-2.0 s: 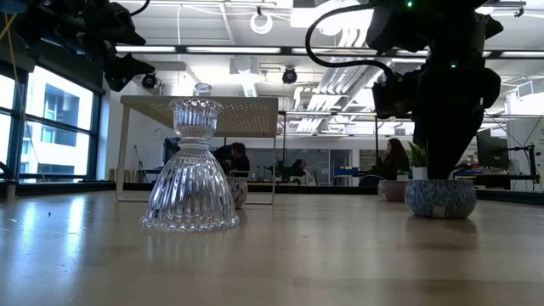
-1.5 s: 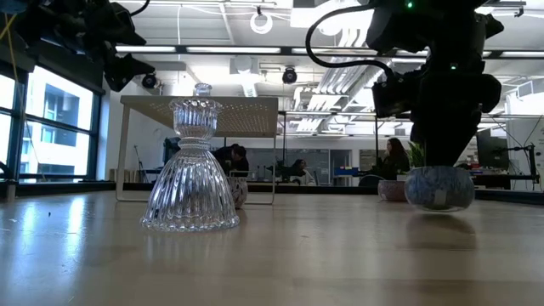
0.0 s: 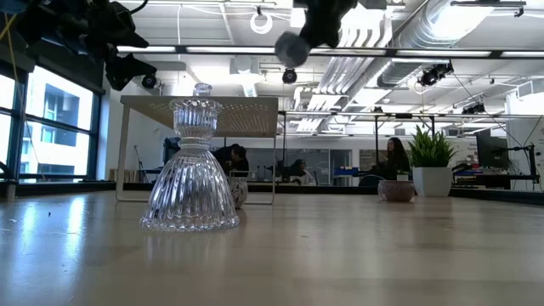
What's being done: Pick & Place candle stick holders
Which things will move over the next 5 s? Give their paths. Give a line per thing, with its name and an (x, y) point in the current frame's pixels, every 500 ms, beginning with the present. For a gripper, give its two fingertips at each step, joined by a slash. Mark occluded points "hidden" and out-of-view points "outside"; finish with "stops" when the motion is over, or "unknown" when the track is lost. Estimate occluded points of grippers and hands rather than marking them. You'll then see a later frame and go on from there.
blue patterned ceramic candle holder: (292, 49) (281, 57) (269, 66) (257, 76) (252, 82) (252, 86) (249, 88) stops
robot's left gripper: (155, 68)/(147, 44) (164, 40)/(152, 13) (164, 41)/(153, 14) (166, 43)/(155, 18) (166, 44)/(155, 19) (164, 46)/(154, 22) (164, 47)/(154, 23) (164, 47)/(154, 23) (164, 48)/(153, 23) (165, 24)/outside outside
robot's right gripper: (292, 57)/(292, 57) (268, 51)/(268, 51) (272, 71)/(272, 71) (258, 84)/(258, 84) (252, 93)/(252, 93) (253, 93)/(253, 93) (251, 92)/(251, 93) (248, 90)/(251, 92) (247, 38)/(249, 41) (299, 16)/(296, 25) (338, 64)/(334, 72)

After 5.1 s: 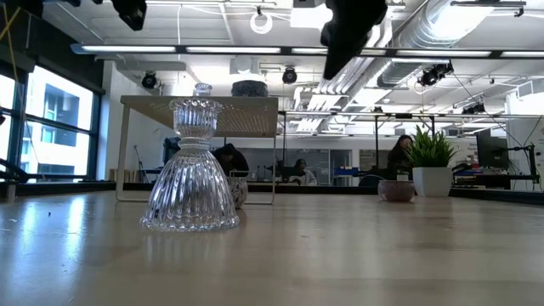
robot's left gripper: outside outside outside (173, 15)/outside (181, 66)/outside (189, 54)/(131, 7) (196, 104)/(147, 71) (208, 116)/(161, 86) (212, 125)/(176, 104) (216, 132)/(179, 105) (224, 133)/(194, 110)
robot's right gripper: (329, 70)/(327, 78) (285, 37)/(280, 55) outside/(305, 18) outside outside/(304, 9) outside/(298, 14) outside/(298, 14) outside/(292, 5) outside/(290, 0) stops

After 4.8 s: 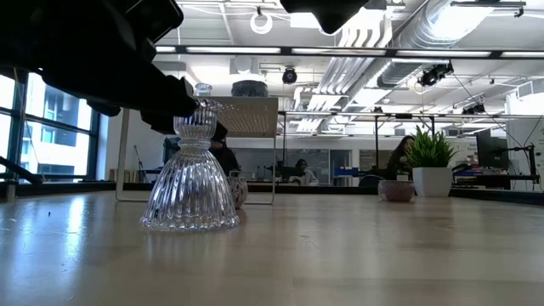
ribbed glass candlestick holder: (192, 167) (192, 167) (193, 166) (195, 131) (196, 96) (209, 9) hidden (257, 33) (255, 45) (253, 66) (250, 85)
robot's left gripper: (223, 133)/(190, 109) (221, 139)/(191, 117) (216, 137)/(199, 124) (211, 140)/(202, 134) (220, 97)/(210, 86) outside outside outside (251, 60)/(257, 54) (240, 80)/(245, 76) (238, 91)/(243, 87)

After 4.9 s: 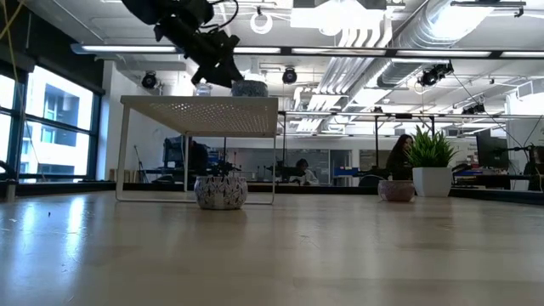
ribbed glass candlestick holder: (251, 82) (246, 94) hidden hidden hidden hidden hidden hidden hidden hidden hidden
robot's left gripper: (238, 86)/(244, 82) (241, 105)/(246, 101) (239, 106)/(244, 103) (234, 104)/(238, 100) (228, 110)/(237, 103) (232, 101)/(239, 94) (214, 73)/(221, 66) (185, 12)/outside outside (140, 21)/outside (138, 22)/outside

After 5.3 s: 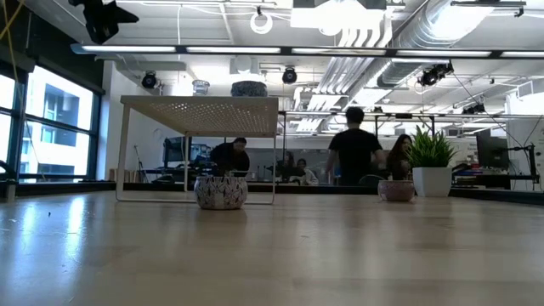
robot's left gripper: (137, 20)/outside outside outside outside outside outside outside outside outside outside outside
robot's right gripper: outside (390, 4)/(405, 18) (425, 90)/(445, 99) (423, 146)/(437, 149) (429, 162)/(438, 165) (409, 165)/(418, 167) (405, 173)/(412, 174) (403, 171)/(414, 176) (402, 170)/(412, 175) (402, 164)/(404, 171) (402, 158)/(403, 164)

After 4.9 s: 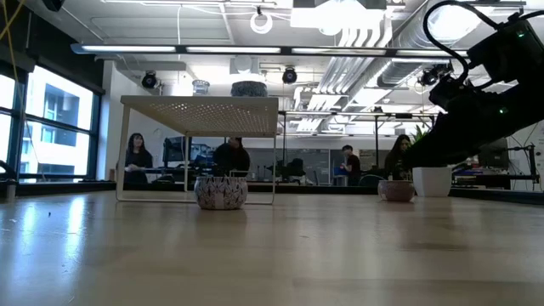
robot's right gripper: (401, 159)/(402, 165) (401, 156)/(406, 163) (398, 155)/(406, 161) (397, 151)/(404, 159) (397, 150)/(402, 159) (398, 156)/(410, 166) (395, 151)/(412, 169) (404, 172)/(422, 182) (404, 189)/(420, 192) (389, 196)/(406, 194) (378, 193)/(396, 188)

